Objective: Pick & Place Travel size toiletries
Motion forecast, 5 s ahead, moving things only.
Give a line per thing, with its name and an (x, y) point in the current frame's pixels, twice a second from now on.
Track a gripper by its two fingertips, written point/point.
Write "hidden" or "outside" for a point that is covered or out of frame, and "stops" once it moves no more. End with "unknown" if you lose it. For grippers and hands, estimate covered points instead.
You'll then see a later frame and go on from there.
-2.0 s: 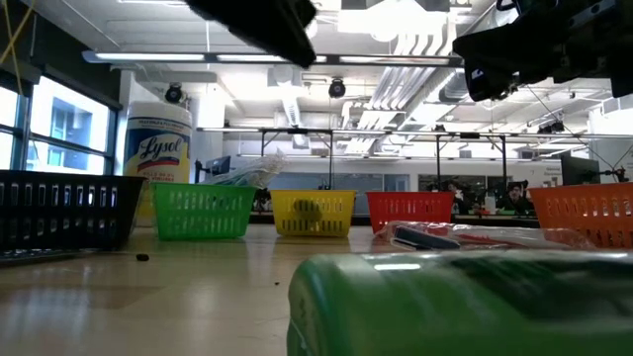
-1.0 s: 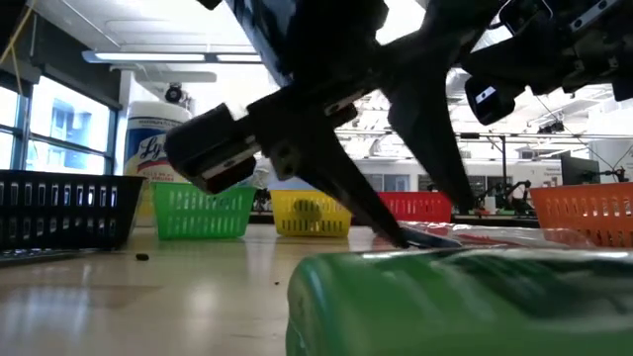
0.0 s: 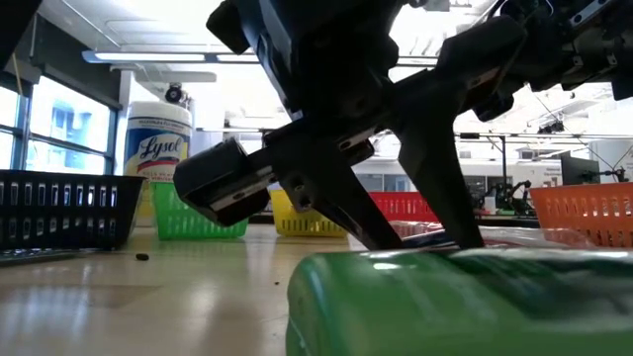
dark disposable razor: (420, 245) (404, 247) (445, 246) (459, 247) stops
robot's left gripper: (445, 261)/(397, 285) (422, 277)/(418, 279) (422, 214)/(421, 215) (375, 122)/(375, 122) outside (164, 32)/(164, 32) (151, 84)/(151, 84) (149, 113)/(149, 113) (142, 115)/(142, 115) stops
robot's right gripper: (458, 56)/(457, 57) (458, 56)/(457, 57) (458, 55)/(457, 55) (462, 63)/(461, 63) (470, 43)/(470, 43) (477, 43)/(476, 43) (471, 46)/(471, 47) (450, 76)/(450, 76) (441, 112)/(441, 112) (418, 134)/(410, 144) (441, 169)/(411, 192)

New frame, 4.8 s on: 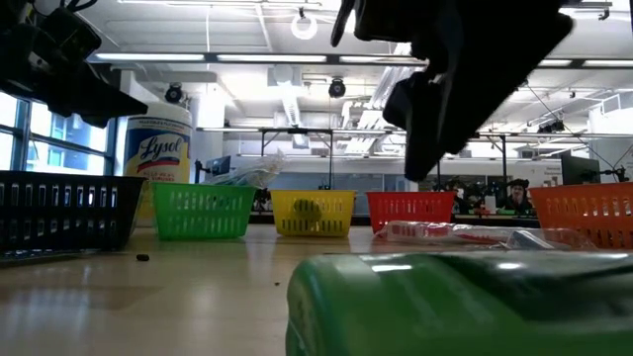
dark disposable razor: (461, 247) (461, 247) (461, 247) (447, 217) (445, 71) hidden hidden (516, 7) (521, 16) (521, 17) (514, 14)
robot's right gripper: (439, 153)/(410, 178) (451, 255)/(420, 254) (436, 288)/(417, 279) (415, 284)/(412, 281) (375, 111)/(372, 112) outside outside (515, 1)/(511, 5) (522, 17)/(518, 20) (523, 18)/(518, 22) (520, 23)/(515, 27)

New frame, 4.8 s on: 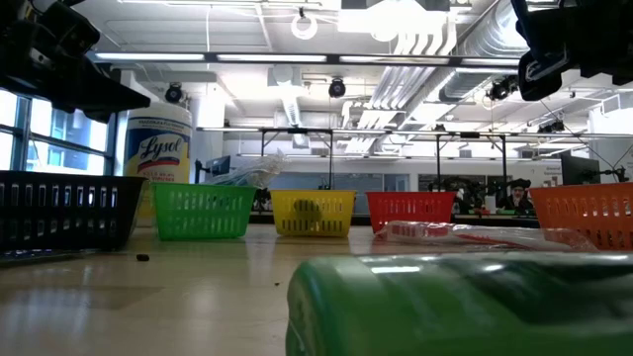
dark disposable razor: (520, 18) (505, 9) (496, 3) hidden hidden hidden hidden hidden hidden hidden hidden
robot's left gripper: (147, 102)/(147, 102) (152, 83)/(152, 83) (166, 20)/(165, 20) outside outside outside outside outside outside outside outside
robot's right gripper: (523, 20)/(518, 24) (514, 18)/(510, 22) outside outside outside outside outside outside outside outside outside

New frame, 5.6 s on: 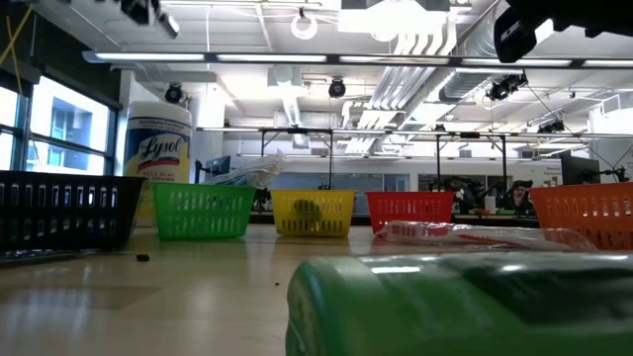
dark disposable razor: (158, 6) (133, 47) (127, 72) (125, 79) (125, 82) (123, 87) (122, 90) (122, 89) (122, 90) (119, 96) (119, 75)
robot's left gripper: outside (145, 21)/(143, 19) (148, 61)/(145, 60) (142, 57)/(140, 56) (143, 58)/(141, 57) (142, 64)/(140, 63) (141, 68)/(138, 67) (138, 76)/(135, 76) (141, 69)/(139, 68) (140, 69)/(137, 68) (137, 59)/(135, 58)
robot's right gripper: outside outside (515, 21)/(514, 22) (514, 30)/(514, 30) (522, 25)/(522, 25) (511, 39)/(511, 39) stops

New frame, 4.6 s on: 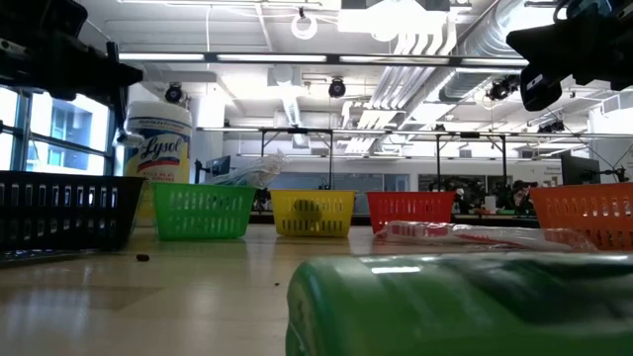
dark disposable razor: (119, 97) (120, 71) (147, 62) (120, 86) (106, 106) (96, 125) (85, 144) (74, 170) (71, 214) (69, 229) (69, 229)
robot's left gripper: (139, 75)/(136, 74) (140, 48)/(138, 46) (173, 52)/(171, 51) (151, 77)/(147, 77) (130, 123)/(126, 123) (115, 145)/(111, 146) (113, 148)/(109, 149) (97, 167)/(92, 168) (95, 183)/(77, 185) (102, 171)/(81, 172) (139, 36)/(137, 36)

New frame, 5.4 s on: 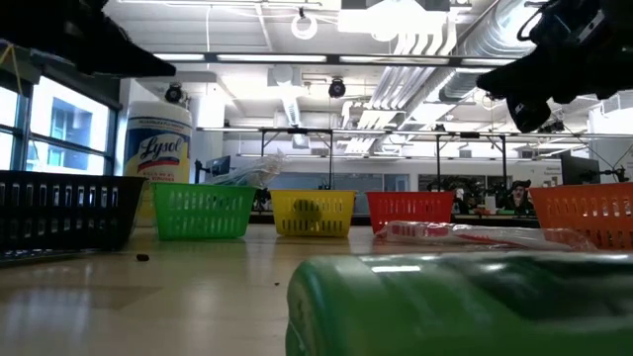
robot's left gripper: (176, 71)/(176, 71) (184, 106)/(184, 106) (184, 106)/(184, 106) (185, 101)/(185, 101) (185, 101)/(185, 101) (186, 100)/(186, 100) (185, 101)/(185, 101) stops
robot's right gripper: (477, 82)/(477, 82) (436, 136)/(436, 136) (436, 197)/(436, 197) (438, 203)/(438, 203) (438, 203)/(438, 203) (444, 243)/(444, 243) (403, 220)/(403, 220) (395, 180)/(395, 180) (463, 188)/(463, 188) (475, 220)/(474, 219) (469, 229)/(473, 225)

